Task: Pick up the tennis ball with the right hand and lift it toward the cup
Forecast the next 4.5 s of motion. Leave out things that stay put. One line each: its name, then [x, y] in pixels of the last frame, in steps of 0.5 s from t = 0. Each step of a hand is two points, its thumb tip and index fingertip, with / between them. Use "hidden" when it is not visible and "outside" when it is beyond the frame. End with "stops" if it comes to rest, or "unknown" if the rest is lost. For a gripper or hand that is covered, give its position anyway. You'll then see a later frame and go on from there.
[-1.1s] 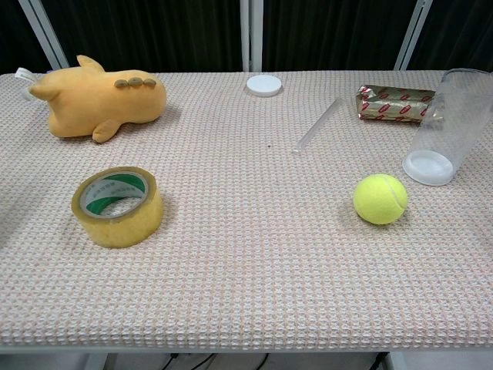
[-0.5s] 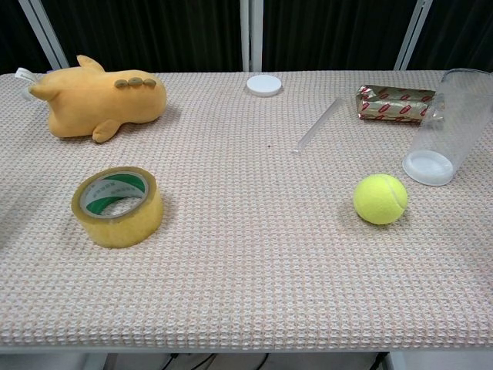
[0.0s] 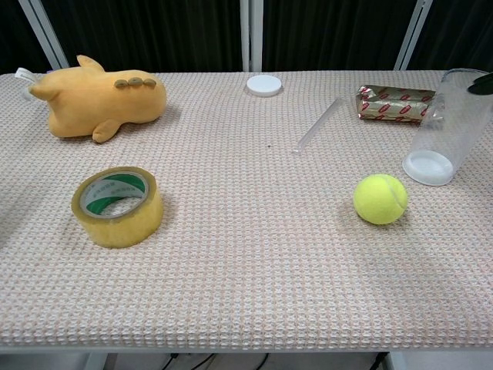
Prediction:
yellow-green tennis ball: [381, 199] [381, 199] [381, 199] [381, 199] [387, 181] [420, 79] [491, 14] [491, 62] [483, 81] [445, 144]
black and silver five-fingered robot hand: [491, 181]/[469, 89] [431, 225]/[374, 136] [413, 240]/[357, 161] [400, 237]/[351, 170] [393, 205]/[360, 164] [405, 129]/[376, 75] outside outside outside outside

